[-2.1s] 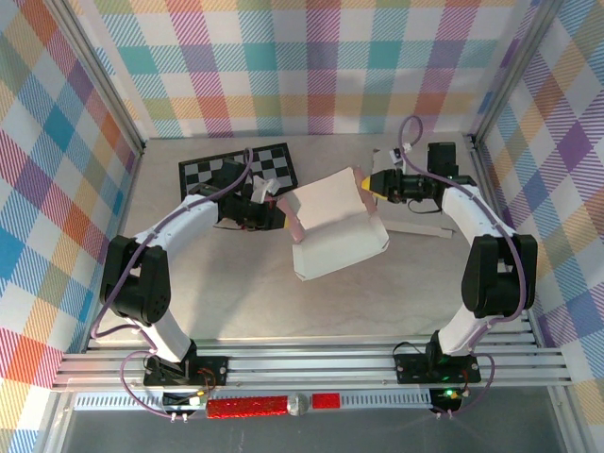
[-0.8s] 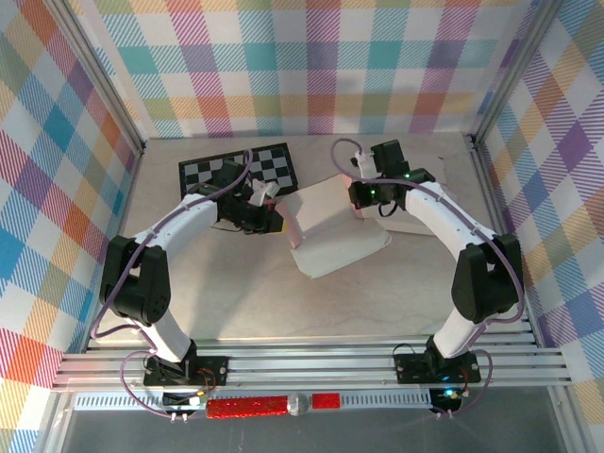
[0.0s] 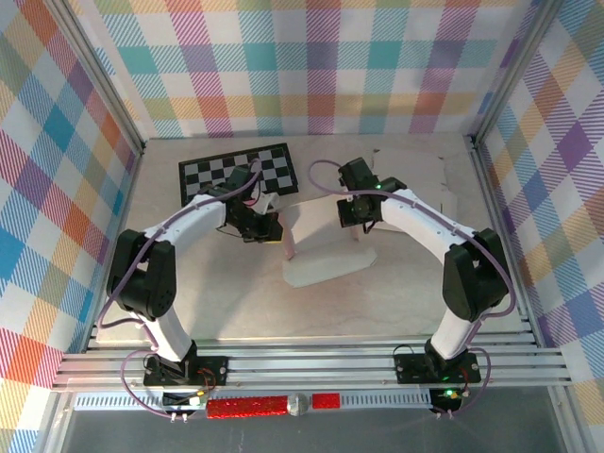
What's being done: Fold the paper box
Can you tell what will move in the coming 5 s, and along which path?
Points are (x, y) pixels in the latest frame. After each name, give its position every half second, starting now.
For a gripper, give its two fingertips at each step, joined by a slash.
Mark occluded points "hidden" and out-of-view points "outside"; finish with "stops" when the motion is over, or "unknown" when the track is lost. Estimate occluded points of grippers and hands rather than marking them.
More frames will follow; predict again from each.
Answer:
pink and white paper box: (327, 242) (327, 247) (327, 252) (327, 258) (326, 261) (326, 263) (325, 265) (324, 266) (321, 263) stops
robot's left gripper: (282, 240)/(282, 240) (282, 257)/(282, 257) (280, 256)/(280, 256) (283, 254)/(283, 254) (286, 254)/(286, 254) (288, 251)/(292, 250) (289, 251)/(289, 251) (288, 252)/(288, 252) stops
robot's right gripper: (350, 215)/(350, 215) (353, 247)/(353, 247) (348, 251)/(355, 251) (357, 247)/(358, 247) (359, 247)/(359, 246) (359, 245)/(360, 245) (358, 243)/(359, 243) (357, 244)/(358, 244) stops

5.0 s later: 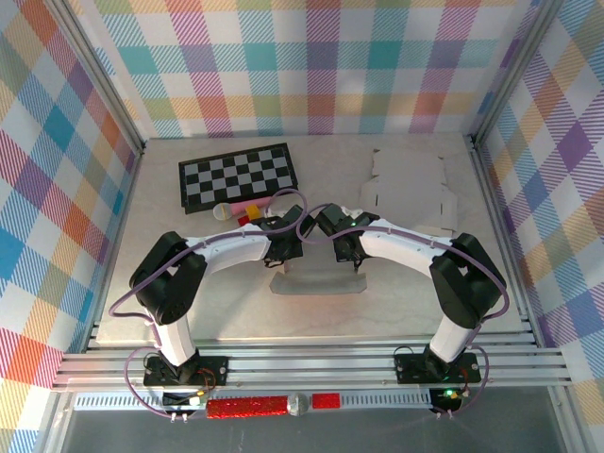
pink and white paper box: (320, 260) (320, 260) (321, 262) (324, 264) (326, 257) (328, 250) (323, 253) (316, 259) stops
robot's left gripper: (285, 250)/(285, 250) (284, 250)/(287, 250) (281, 250)/(287, 249) (281, 246)/(291, 246) (275, 223)/(289, 221) (256, 228)/(269, 224) (263, 265)/(271, 262) (270, 265)/(278, 262) (272, 258)/(281, 255) (274, 254)/(282, 250) (274, 250)/(283, 246)
robot's right gripper: (356, 249)/(357, 249) (356, 250)/(357, 250) (356, 251)/(357, 250) (353, 248)/(354, 247) (357, 254)/(358, 254) (362, 270)/(362, 270) (337, 290)/(337, 290) (323, 284)/(328, 299) (320, 229)/(336, 245) (274, 220)/(291, 226) (282, 229)/(287, 230)

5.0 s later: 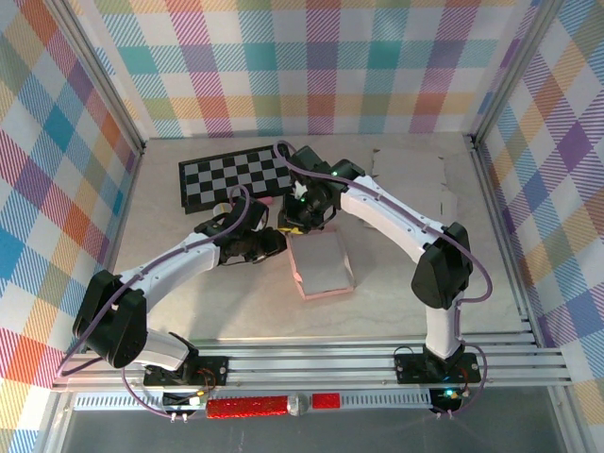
pink and white paper box: (319, 260) (312, 257) (314, 253) (327, 252) (327, 250) (327, 250) (327, 249) (327, 249) (328, 248) (328, 247) (325, 242)
robot's left gripper: (274, 251)/(283, 247) (256, 236)/(267, 233) (238, 250)/(251, 248) (240, 259)/(252, 258) (254, 257)/(267, 257) (269, 232)/(282, 235) (269, 235)/(282, 239) (273, 234)/(285, 238) (278, 232)/(284, 234) (280, 231)/(284, 232) (280, 226)/(280, 226)
robot's right gripper: (282, 229)/(287, 230) (298, 212)/(299, 212) (322, 200)/(322, 201) (335, 208)/(336, 213) (346, 185)/(357, 205) (373, 192)/(396, 195) (366, 214)/(383, 212) (360, 218)/(373, 215) (361, 218)/(367, 216) (362, 216)/(364, 216) (361, 215)/(361, 215)

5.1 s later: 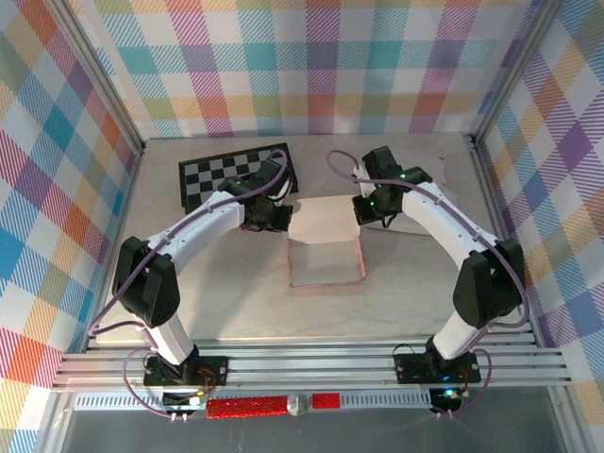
pink and white paper box: (325, 241) (318, 238) (316, 238) (314, 236) (312, 234) (311, 232) (311, 231) (311, 230) (308, 227) (308, 222) (312, 223)
robot's left gripper: (280, 224)/(280, 224) (277, 218)/(280, 218) (261, 209)/(274, 213) (271, 212)/(280, 217) (255, 202)/(267, 207) (264, 203)/(275, 209) (271, 202)/(275, 204) (276, 202)/(276, 202) (272, 199)/(272, 199) (276, 192)/(276, 192) (277, 199)/(277, 199)
robot's right gripper: (360, 215)/(361, 215) (356, 214)/(357, 214) (356, 216)/(356, 216) (354, 215)/(354, 214) (353, 213)/(354, 213) (352, 213)/(352, 213) (351, 213)/(352, 212) (351, 212)/(351, 212) (347, 207)/(348, 207) (344, 198)/(345, 198) (345, 207)/(345, 207)

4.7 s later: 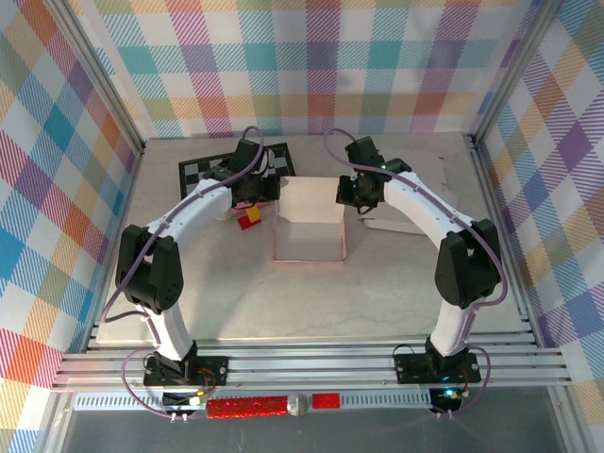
pink and white paper box: (310, 220) (314, 225) (318, 229) (324, 237) (329, 245) (333, 249) (332, 253) stops
robot's left gripper: (276, 192)/(276, 192) (278, 200)/(278, 200) (282, 222)/(282, 222) (287, 228)/(287, 228) (291, 234)/(291, 234) (294, 239)/(294, 239) (294, 243)/(294, 243) (279, 249)/(294, 251) (271, 256)/(289, 257) (284, 264)/(301, 260) (294, 265)/(305, 260)
robot's right gripper: (344, 199)/(345, 199) (345, 209)/(345, 209) (349, 223)/(349, 224) (347, 237)/(366, 244) (347, 221)/(357, 241) (340, 218)/(344, 233) (341, 230)/(342, 232) (346, 243)/(346, 244) (348, 258)/(348, 258) (347, 260)/(349, 263) (347, 261)/(349, 265)

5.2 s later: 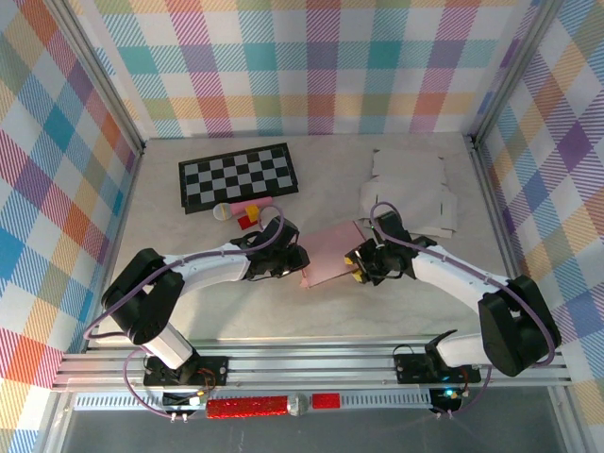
pink and white paper box: (334, 254) (335, 254) (334, 255) (334, 256) (333, 257) (332, 259) (325, 266) (325, 267) (324, 266) (322, 263) (318, 258)
robot's left gripper: (298, 264)/(304, 261) (297, 264)/(303, 262) (296, 262)/(302, 260) (296, 263)/(302, 262) (294, 264)/(301, 262) (295, 264)/(300, 263) (288, 267)/(291, 266) (287, 267)/(289, 267) (288, 267)/(289, 267) (284, 263)/(284, 263) (278, 261)/(278, 261)
robot's right gripper: (348, 262)/(353, 272) (371, 236)/(389, 248) (359, 242)/(377, 245) (356, 246)/(365, 248) (356, 247)/(364, 248) (358, 249)/(363, 250) (353, 263)/(360, 265) (353, 249)/(368, 255) (354, 252)/(369, 261) (351, 248)/(365, 261) (343, 246)/(355, 261)

